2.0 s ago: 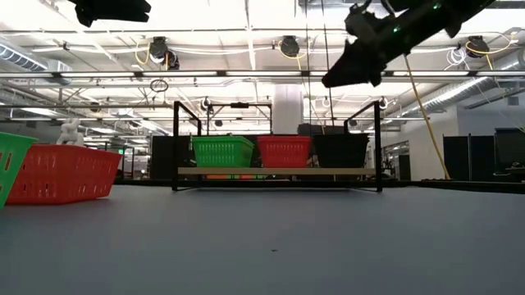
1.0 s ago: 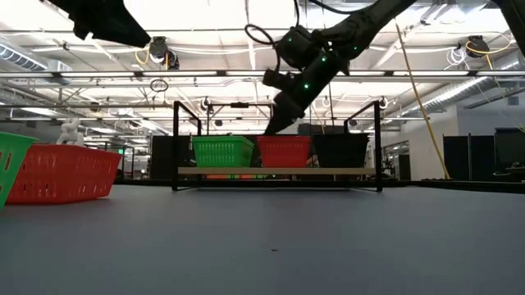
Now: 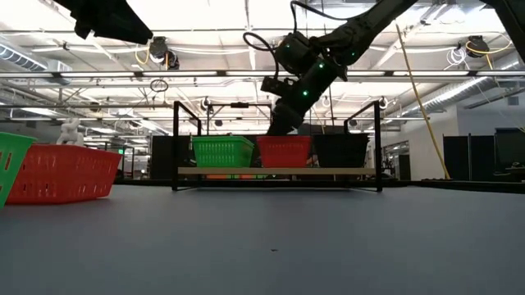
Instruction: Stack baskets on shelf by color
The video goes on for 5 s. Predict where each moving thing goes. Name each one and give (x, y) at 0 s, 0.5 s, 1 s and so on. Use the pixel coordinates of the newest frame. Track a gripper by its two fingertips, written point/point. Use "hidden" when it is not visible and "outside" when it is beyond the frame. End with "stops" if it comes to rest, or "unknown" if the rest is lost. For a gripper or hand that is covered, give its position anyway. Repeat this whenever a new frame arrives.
red plastic basket: (61, 174) (61, 174) (61, 174) (61, 174) (61, 170) (72, 158) (138, 122) (241, 81) (265, 107) (276, 112) (283, 124)
robot's left gripper: (149, 41)/(154, 36) (149, 41)/(154, 36) (150, 39)/(155, 35) (152, 41)/(156, 37) (148, 49)/(152, 46) (150, 46)/(154, 41) (151, 35)/(154, 28) (152, 15)/(154, 6) stops
robot's right gripper: (261, 143)/(262, 141) (253, 131)/(255, 130) (190, 37)/(191, 38) (139, 167)/(132, 155) (111, 164)/(95, 133) (111, 191)/(103, 175) (161, 145)/(160, 145) (246, 84)/(246, 84) (265, 112)/(265, 112) (277, 117)/(277, 117) (286, 132)/(286, 132)

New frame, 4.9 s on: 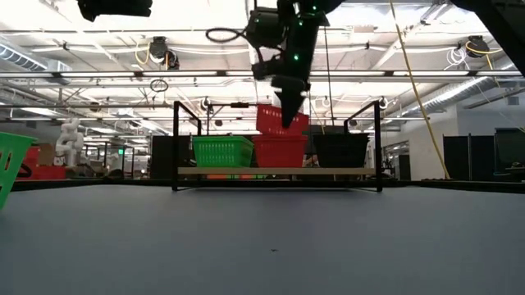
red plastic basket: (282, 122) (284, 134) (282, 142) (281, 147) stops
robot's left gripper: (151, 12)/(152, 3) (151, 12)/(152, 4) (151, 12)/(152, 4) (141, 27)/(141, 20) (118, 52)/(121, 43) (97, 75)/(97, 67) outside outside outside outside outside
robot's right gripper: (283, 128)/(283, 127) (286, 135)/(286, 135) (279, 126)/(281, 123) (273, 114)/(275, 115) (122, 96)/(124, 96) (151, 85)/(151, 85) outside (387, 0)/(387, 0) (358, 24)/(358, 24) (349, 32)/(349, 32) (347, 36)/(347, 36)

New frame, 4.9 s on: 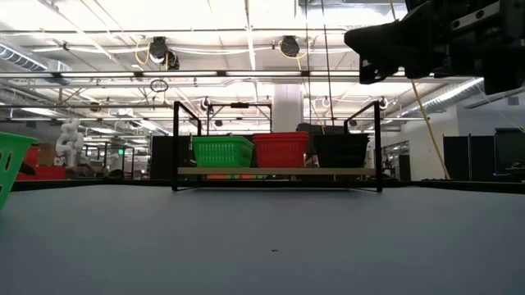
green plastic basket: (5, 169) hidden hidden hidden (238, 91) (235, 122) (225, 134) (224, 134) (222, 135) (218, 135) (213, 134)
robot's left gripper: outside outside outside (210, 68)/(210, 68) (236, 91)/(236, 91) (230, 124)/(229, 124) (217, 123)/(215, 126) (221, 121)/(218, 124) (226, 121)/(226, 121) (217, 122)/(216, 122) (212, 122)/(212, 123)
robot's right gripper: (347, 34)/(347, 34) (347, 38)/(347, 38) (347, 36)/(347, 36) (330, 11)/(330, 11) (329, 12)/(329, 12) (329, 26)/(329, 26) (327, 49)/(327, 49) stops

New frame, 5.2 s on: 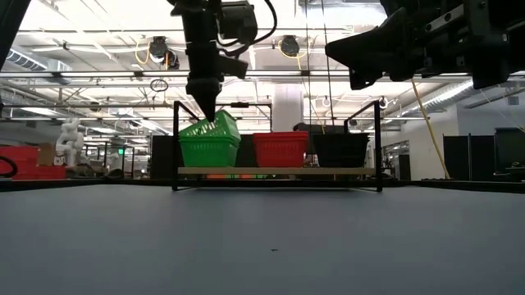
green plastic basket: (210, 134) (208, 127) (206, 121) (206, 126) (208, 133) (208, 134) (208, 134) (208, 134) (208, 134) (208, 131) (209, 137)
robot's left gripper: (213, 121)/(213, 121) (214, 117)/(213, 118) (207, 108)/(207, 108) (208, 109)/(208, 110) (218, 106)/(221, 110) (227, 106)/(230, 108) (222, 106)/(223, 108) (212, 108)/(212, 109) (205, 127)/(205, 131) (207, 124)/(207, 125) (209, 107)/(209, 107)
robot's right gripper: (327, 47)/(327, 47) (327, 46)/(327, 46) (327, 44)/(327, 44) (327, 44)/(327, 44) (327, 44)/(327, 44) (326, 39)/(326, 39) (326, 38)/(326, 38) (326, 37)/(326, 37) (331, 34)/(331, 34) (324, 60)/(324, 60) (320, 62)/(320, 62)

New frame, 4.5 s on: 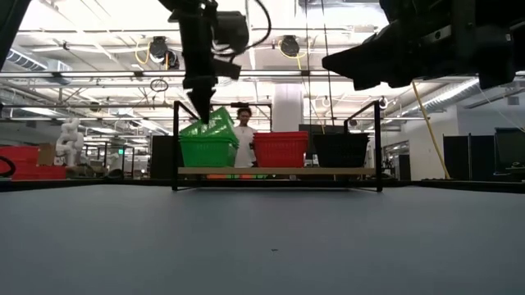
green plastic basket: (208, 131) (209, 137) (210, 143) (210, 146) stops
robot's left gripper: (207, 124)/(207, 125) (209, 107)/(209, 107) (200, 131)/(199, 132) (221, 129)/(220, 134) (224, 88)/(226, 90) (217, 23)/(217, 18) (178, 43)/(176, 37) (161, 65)/(159, 60) (153, 61)/(151, 56) (139, 71)/(137, 66) (130, 76)/(128, 72)
robot's right gripper: (324, 60)/(324, 60) (320, 62)/(320, 62) (317, 65)/(317, 65) (318, 68)/(318, 68) (320, 72)/(320, 72) outside outside (419, 6)/(419, 6) (418, 22)/(418, 22) (407, 41)/(407, 41) (408, 42)/(408, 42)

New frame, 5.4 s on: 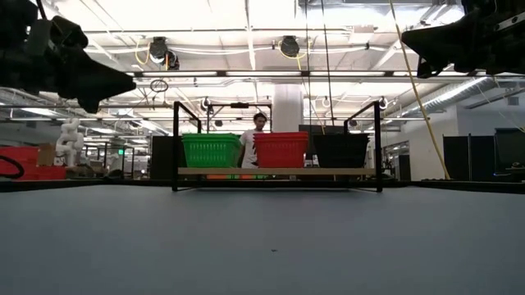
robot's right gripper: (408, 42)/(408, 42) (396, 57)/(396, 57) (394, 61)/(394, 61) (394, 71)/(394, 71) (394, 78)/(394, 78) (399, 48)/(399, 48) (418, 18)/(418, 18) stops

